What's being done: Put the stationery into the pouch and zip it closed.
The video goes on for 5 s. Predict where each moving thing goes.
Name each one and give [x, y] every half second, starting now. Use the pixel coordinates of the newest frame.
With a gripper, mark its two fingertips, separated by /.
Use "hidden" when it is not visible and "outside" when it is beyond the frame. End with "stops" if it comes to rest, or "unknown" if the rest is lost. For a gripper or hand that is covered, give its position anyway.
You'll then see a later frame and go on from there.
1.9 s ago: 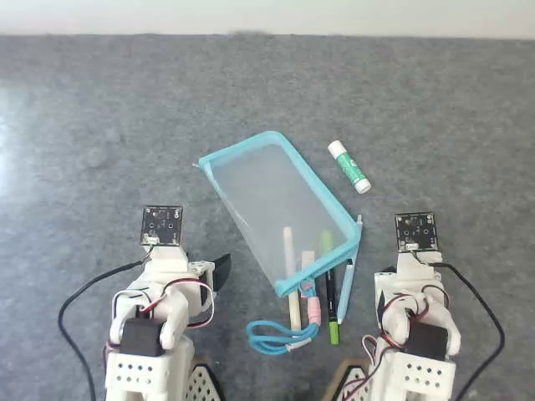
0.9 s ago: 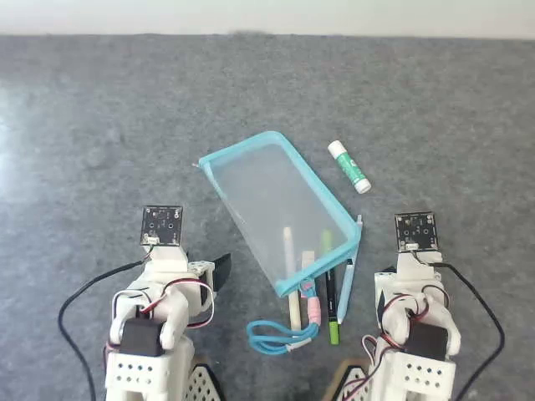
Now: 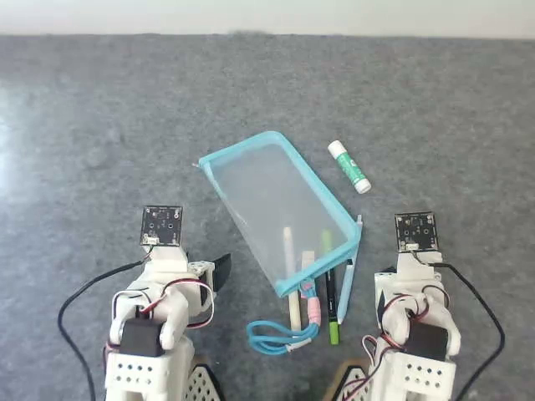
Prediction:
right gripper: [401, 255]/[410, 254] [401, 255]/[410, 254] [401, 255]/[410, 254] [401, 255]/[410, 254] [398, 255]/[406, 254] [382, 255]/[390, 253] [362, 258]/[370, 254] [354, 256]/[364, 249] [333, 266]/[349, 256] [314, 283]/[336, 266] [306, 292]/[331, 274]

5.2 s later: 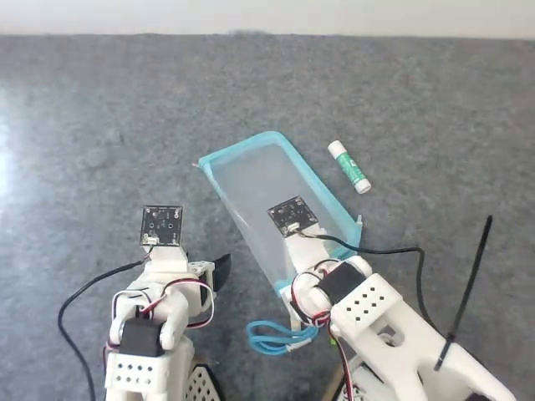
translucent zipper pouch with blue trim: [278, 209] [278, 209] [277, 199] [276, 189] [279, 183] [284, 181] [290, 180] [293, 179] [292, 179] [289, 178] [278, 176]
right gripper: [306, 292]/[330, 275] [306, 295]/[326, 277] [308, 278]/[323, 266] [310, 261]/[319, 254] [317, 256]/[327, 249] [328, 258]/[343, 248] [338, 261]/[359, 246] [336, 268]/[359, 251] [331, 269]/[347, 256] [330, 259]/[336, 254] [316, 245]/[323, 239]

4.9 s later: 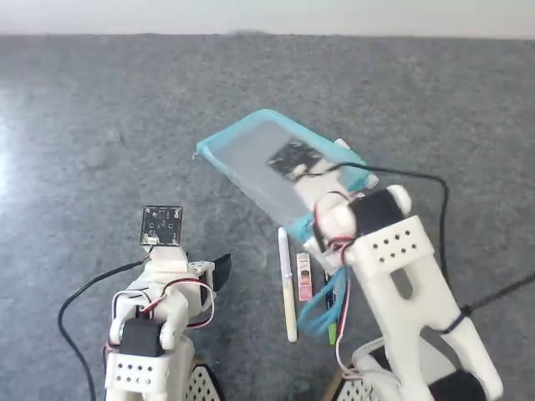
translucent zipper pouch with blue trim: [283, 172] [261, 190] [260, 191] [267, 171] [265, 163] [262, 162] [256, 157] [254, 150] [255, 156] [260, 162] [257, 160]
left gripper: [177, 244]/[230, 254] [191, 247]/[243, 261] [207, 251]/[257, 270] [149, 201]/[199, 206] [189, 209]/[246, 227] [192, 206]/[250, 221] [185, 203]/[241, 213] [188, 204]/[238, 211] [190, 205]/[242, 213] [207, 208]/[244, 217] [213, 208]/[233, 213]
right gripper: [324, 241]/[331, 236] [283, 259]/[288, 252] [280, 258]/[285, 251] [289, 233]/[294, 227] [284, 219]/[289, 213] [277, 224]/[283, 217] [269, 231]/[275, 225] [269, 234]/[275, 227] [271, 238]/[276, 231] stops

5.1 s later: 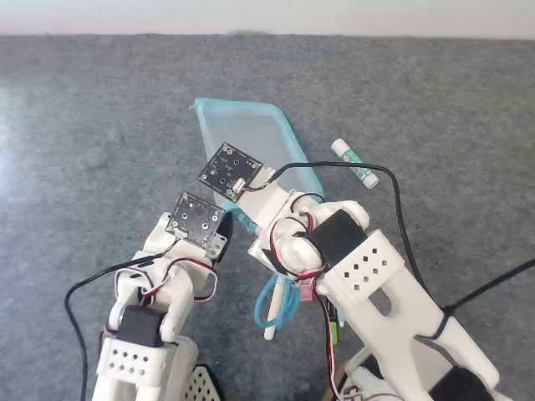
translucent zipper pouch with blue trim: [257, 160] [258, 160] [259, 161] [255, 169] [251, 175] [251, 175] [251, 175] [251, 172] [252, 162] [253, 156] [257, 173]
left gripper: [213, 208]/[231, 211] [206, 207]/[219, 210] [199, 205]/[208, 208] [193, 206]/[201, 208] [180, 211]/[195, 216] [158, 221]/[180, 225] [149, 226]/[173, 227] [149, 226]/[173, 227] [151, 226]/[177, 228] [158, 223]/[189, 227] [169, 220]/[194, 224]
right gripper: [272, 239]/[278, 232] [298, 226]/[304, 220] [325, 213]/[331, 207] [312, 232]/[337, 198] [314, 242]/[360, 194] [301, 247]/[344, 195] [274, 261]/[308, 218] [264, 266]/[289, 245] [282, 235]/[289, 230] [293, 213]/[300, 208] [297, 232]/[303, 226]

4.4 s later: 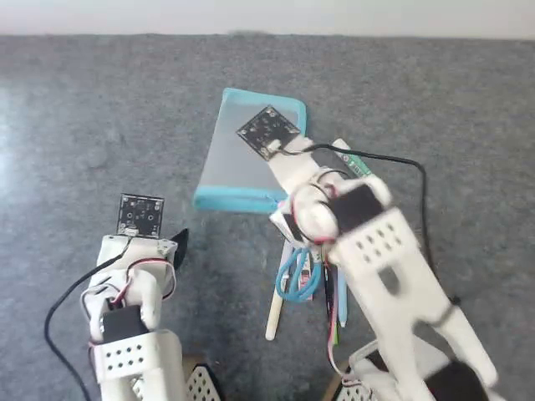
translucent zipper pouch with blue trim: [252, 153] [256, 169] [260, 186] [253, 196] [209, 184] [189, 178] [189, 178] [203, 176] [222, 175] [221, 178] [220, 180]
left gripper: [155, 224]/[188, 228] [167, 221]/[193, 225] [178, 217]/[198, 222] [182, 215]/[195, 219] [154, 216]/[163, 216] [135, 219]/[144, 218] [135, 219]/[144, 218] [150, 217]/[158, 217] [169, 215]/[177, 216] [164, 215]/[172, 216] [160, 215]/[169, 216]
right gripper: [293, 209]/[299, 204] [296, 228]/[303, 222] [299, 248]/[306, 241] [302, 263]/[315, 248] [305, 260]/[344, 215] [322, 253]/[360, 217] [329, 272]/[361, 249] [330, 276]/[358, 259] [328, 272]/[352, 256] [327, 278]/[348, 264] [329, 281]/[342, 272]

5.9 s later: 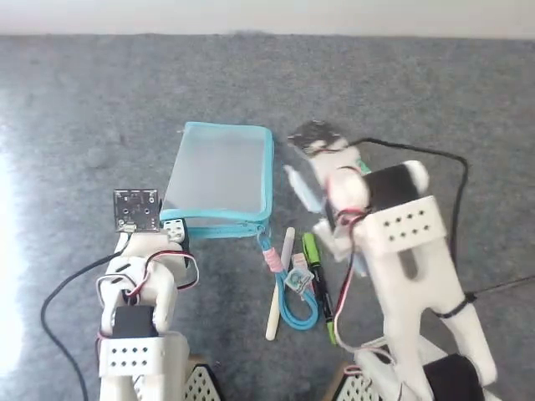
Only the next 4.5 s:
translucent zipper pouch with blue trim: [220, 180] [220, 180] [230, 176] [239, 177] stops
green and white glue stick: [354, 163] [354, 163] [354, 163] [354, 163] [354, 163] hidden hidden [354, 163] [351, 161] [343, 157]
light blue pen: [325, 221] [287, 237] [279, 257] [278, 255] [254, 220] [242, 211] [238, 211] stops
left gripper: [160, 215]/[169, 216] [160, 214]/[169, 215] [173, 212]/[181, 213] [182, 212]/[191, 214] [185, 213]/[193, 215] [181, 213]/[190, 215] stops
right gripper: [329, 235]/[336, 229] [295, 251]/[302, 244] [289, 271]/[296, 263] [273, 253]/[280, 247] [252, 215]/[268, 200] [300, 191]/[330, 170] [342, 178]/[378, 154] [349, 174]/[373, 157] [352, 172]/[364, 161] [344, 169]/[357, 158]

